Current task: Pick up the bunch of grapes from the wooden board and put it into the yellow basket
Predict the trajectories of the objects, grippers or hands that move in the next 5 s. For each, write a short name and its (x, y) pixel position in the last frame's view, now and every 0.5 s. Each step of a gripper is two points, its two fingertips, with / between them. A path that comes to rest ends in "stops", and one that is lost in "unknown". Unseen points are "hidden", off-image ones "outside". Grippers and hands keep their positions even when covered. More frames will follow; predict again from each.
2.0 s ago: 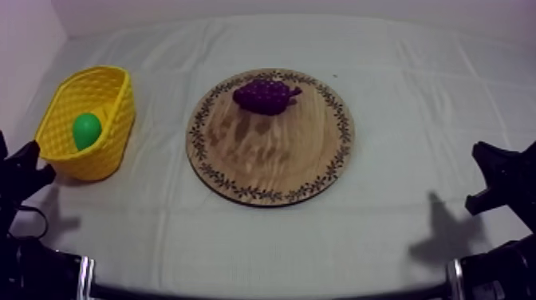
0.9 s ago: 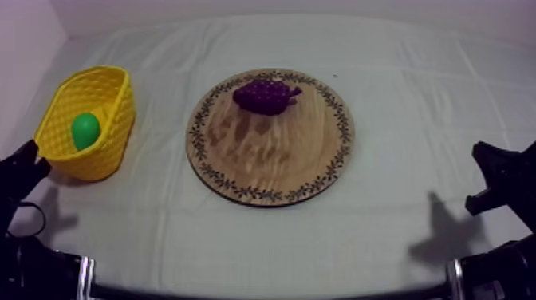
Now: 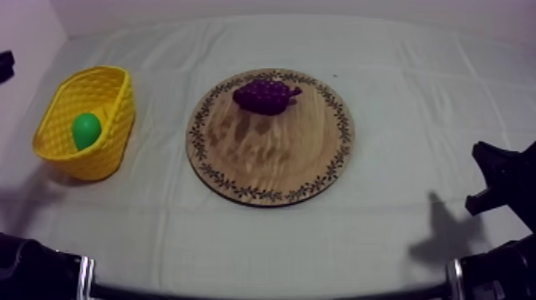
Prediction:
purple bunch of grapes: (265, 96) (265, 96) (265, 96) (265, 96) (265, 96) (265, 96) (265, 96) (265, 96) (273, 88) (286, 84) (288, 99)
robot's left gripper: (14, 66)/(14, 66) (39, 0)/(39, 0) outside (218, 3)/(218, 3) (247, 48)/(251, 53) (227, 47)/(251, 88) (246, 77)/(264, 118) (257, 87)/(276, 126) (263, 96)/(274, 121) (248, 84)/(259, 103) (237, 63)/(259, 103)

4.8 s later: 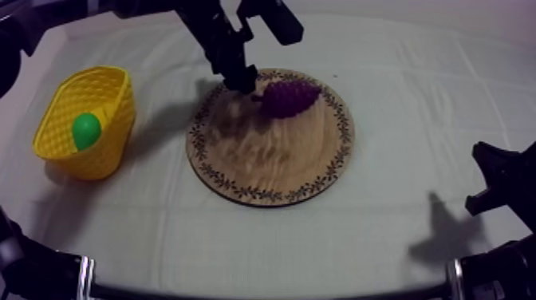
purple bunch of grapes: (288, 99) (287, 100) (285, 101) (285, 102) (286, 102) (261, 91) (200, 68) (135, 83) (82, 103) (92, 115) (99, 122)
robot's left gripper: (234, 67)/(255, 102) (253, 77)/(274, 120) (274, 88)/(295, 128) (280, 99)/(300, 135) (286, 101)/(303, 128) (275, 89)/(293, 114) (204, 68)/(225, 89) (110, 51)/(136, 62) (79, 102)/(106, 107) (68, 101)/(109, 105) (56, 95)/(103, 95)

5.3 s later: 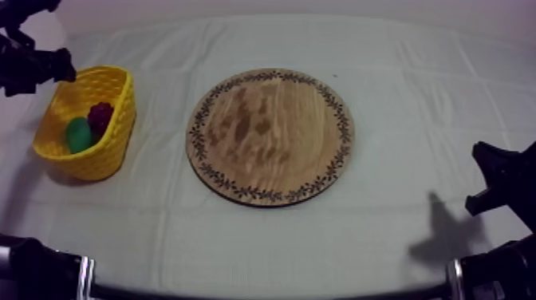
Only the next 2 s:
robot's left gripper: (37, 90)/(83, 85) (25, 59)/(29, 58) (0, 83)/(0, 83) (28, 130)/(28, 130) (34, 140)/(34, 140)

